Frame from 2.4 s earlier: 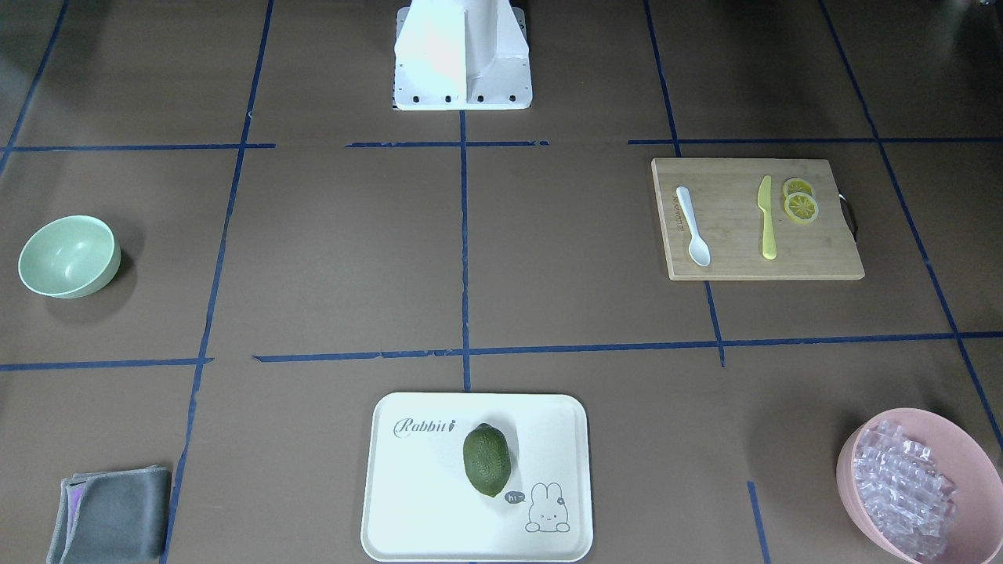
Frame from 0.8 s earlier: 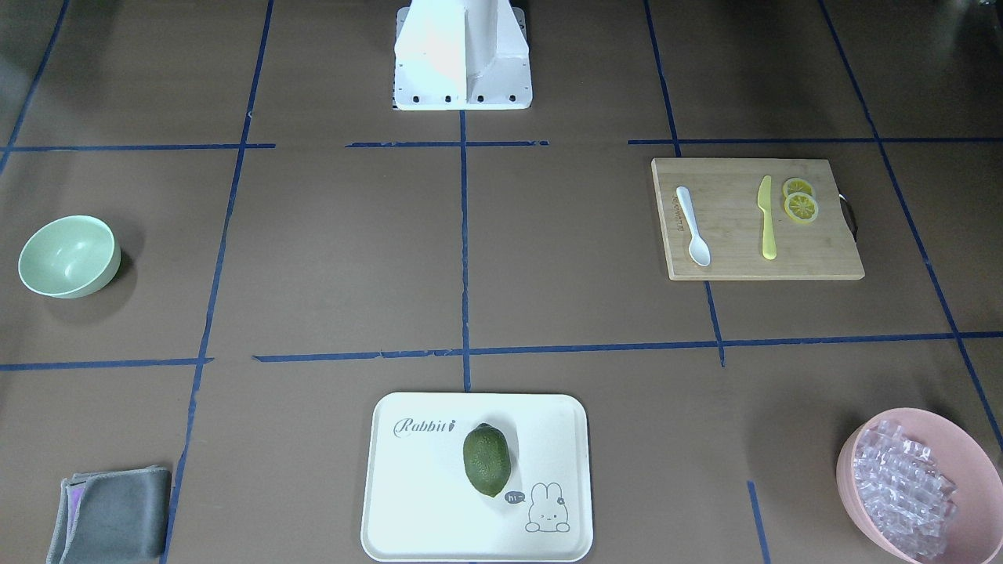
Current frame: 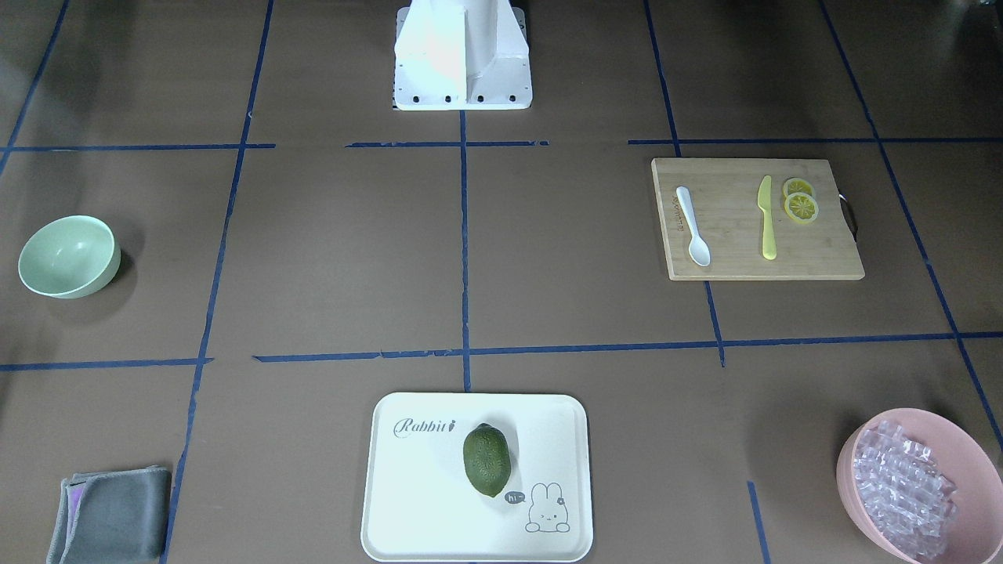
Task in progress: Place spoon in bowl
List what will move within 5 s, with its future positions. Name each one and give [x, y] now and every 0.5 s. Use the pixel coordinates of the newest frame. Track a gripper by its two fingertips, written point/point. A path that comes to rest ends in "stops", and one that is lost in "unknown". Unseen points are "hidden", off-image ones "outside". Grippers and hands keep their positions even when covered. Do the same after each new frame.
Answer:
mint green bowl: [69, 257] [69, 257] [79, 253] [112, 241] [145, 228] [288, 215] [445, 203] [463, 216] [469, 223] stops
robot's left gripper: outside outside outside outside outside outside outside outside outside outside outside/[997, 147]
robot's right gripper: outside [40, 256]/outside [53, 259]/[5, 262] [40, 259]/[36, 259] [92, 239]/[89, 239] [280, 234]/[278, 235] [408, 207]/[406, 207] [430, 218]/[428, 218] [434, 224]/[430, 224] [447, 220]/[420, 220] [418, 219]/[359, 215]

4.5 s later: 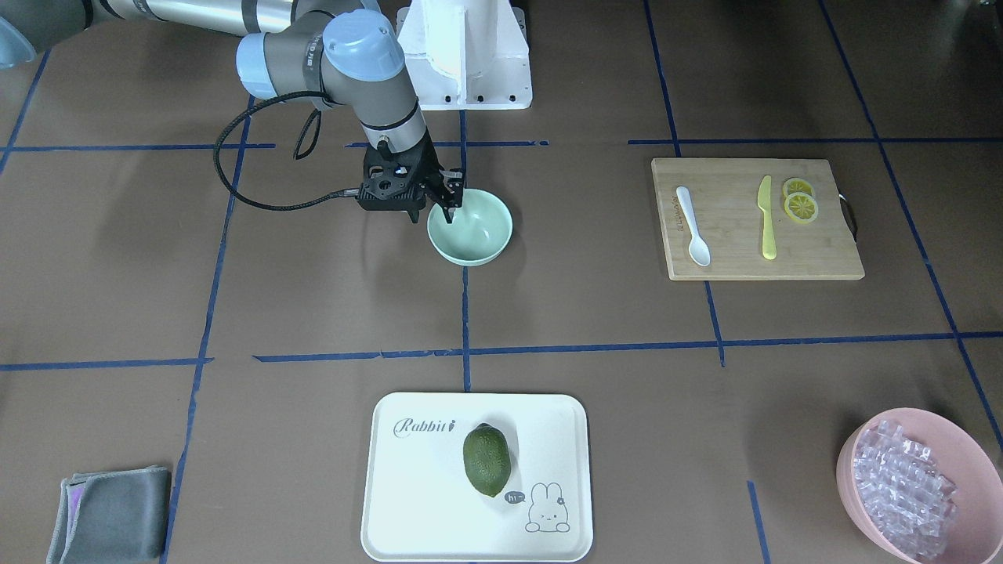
white plastic spoon: [693, 227] [693, 227] [693, 227] [693, 227] [693, 227] [693, 227] [693, 227] [693, 226] [693, 226] [677, 213] [649, 191]
robot's left gripper: outside outside/[998, 147] [883, 136]/[824, 131] [774, 178]/[720, 178] [726, 214]/[676, 215] [718, 227]/[673, 230] [715, 229]/[675, 232] [711, 231]/[678, 233] [704, 231]/[683, 232] [690, 220]/[683, 220] [672, 189]/[664, 189]
robot's right gripper: [447, 221]/[420, 220] [418, 219]/[360, 215] [304, 228]/[234, 228] [163, 239]/[82, 250] [45, 235]/outside [18, 231]/outside [14, 232]/outside [14, 233]/outside [13, 233]/outside [11, 233]/outside outside

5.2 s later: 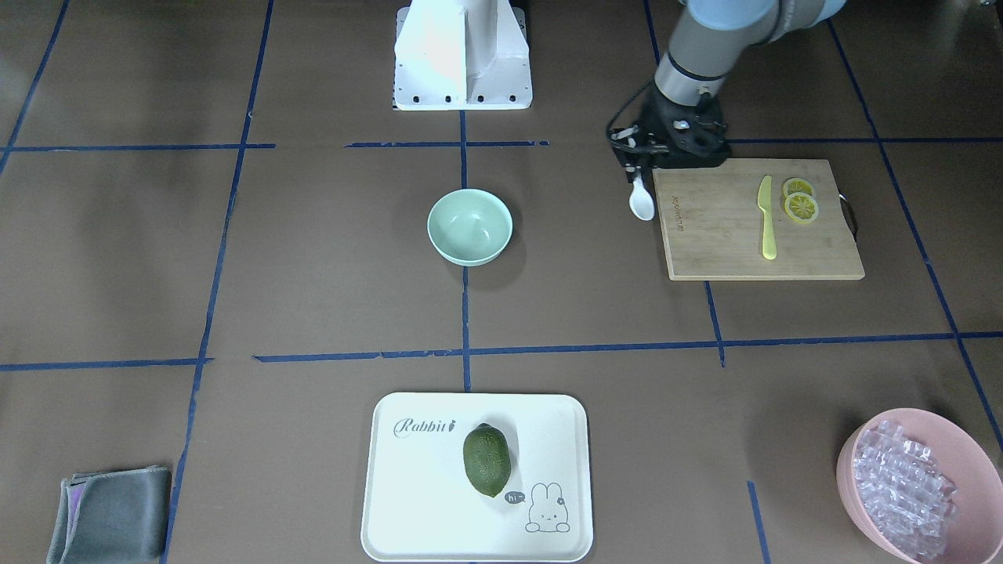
white plastic spoon: [638, 182] [571, 190] [504, 199] [469, 210] stops
robot's left gripper: [642, 181]/[634, 181] [519, 185]/[510, 185] [470, 200]/[461, 200] [468, 197]/[458, 198] [503, 192]/[450, 195] [616, 188]/[557, 191] [765, 208]/[703, 207] [984, 233]/[920, 224] outside outside outside

